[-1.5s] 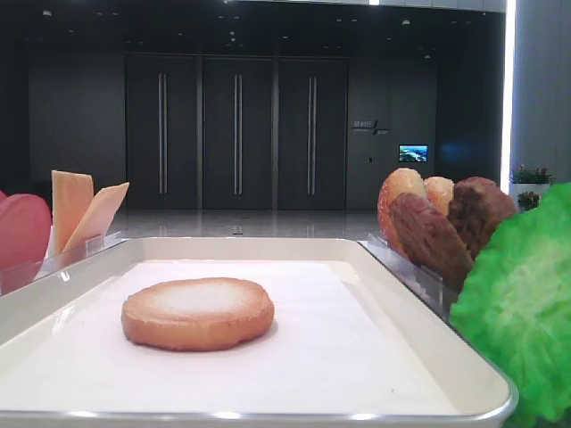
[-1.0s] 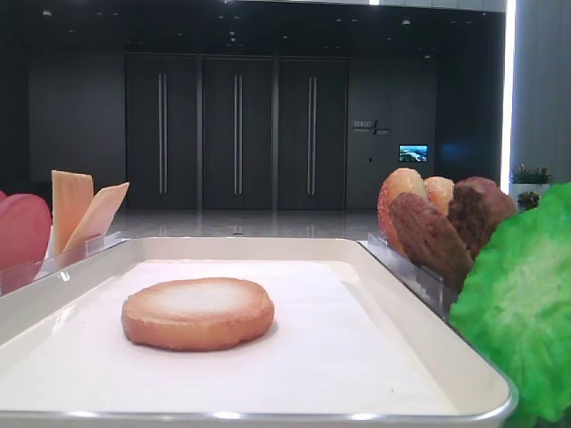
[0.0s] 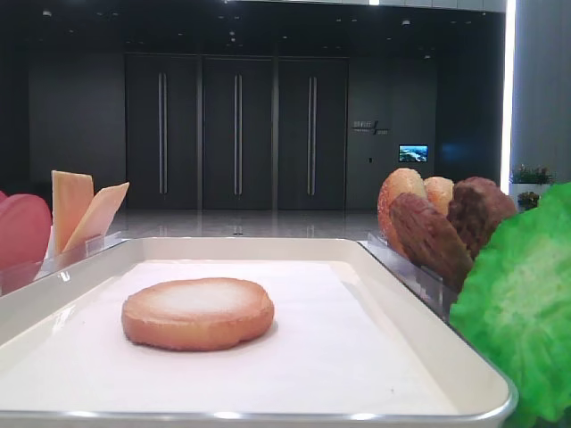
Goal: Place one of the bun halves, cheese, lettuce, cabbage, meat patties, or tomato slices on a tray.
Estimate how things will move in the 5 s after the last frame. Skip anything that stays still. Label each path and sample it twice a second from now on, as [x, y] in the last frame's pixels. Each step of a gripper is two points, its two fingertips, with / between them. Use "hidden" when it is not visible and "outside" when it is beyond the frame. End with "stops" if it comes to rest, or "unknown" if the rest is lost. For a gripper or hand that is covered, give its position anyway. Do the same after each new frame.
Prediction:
black robot gripper: outside outside outside outside [517, 68]/[569, 76] [506, 90]/[569, 101] [490, 120]/[566, 133] [480, 142]/[562, 157] [482, 159]/[563, 174] [488, 183]/[569, 197] [495, 189]/[553, 200]

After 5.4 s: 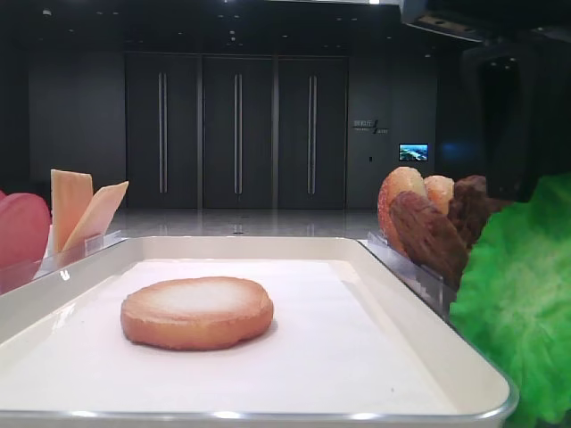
green lettuce leaf: [534, 301] [533, 299] [532, 298] [531, 289] [520, 234] [492, 124] [389, 85] [243, 87] [178, 123] [161, 170] [152, 188]
black robot gripper: [508, 198]/[544, 203] [521, 201]/[538, 203] [520, 200]/[537, 203] [517, 192]/[534, 194] [500, 140]/[518, 143] [474, 42]/[491, 46] [383, 5]/[400, 11] [258, 4]/[271, 11] [200, 45]/[213, 53] [180, 94]/[193, 103] [168, 111]/[182, 120]

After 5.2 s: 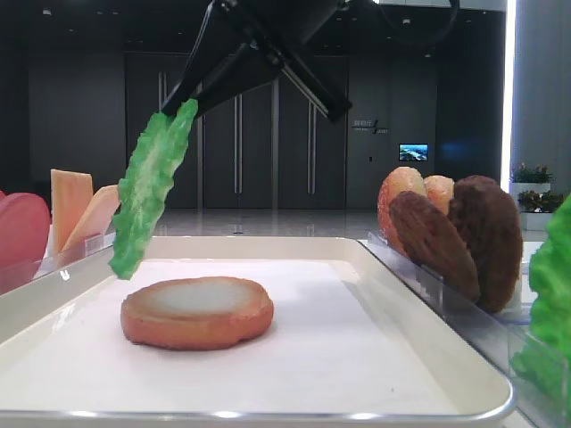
green lettuce leaf: [151, 187] [153, 223] [164, 244] [165, 298] stops
black robot gripper: [166, 111]/[179, 120] [169, 145]/[182, 154] [183, 156]/[200, 166] [200, 141]/[248, 166] [275, 54]/[342, 75] [470, 79]/[517, 83] outside outside outside outside outside

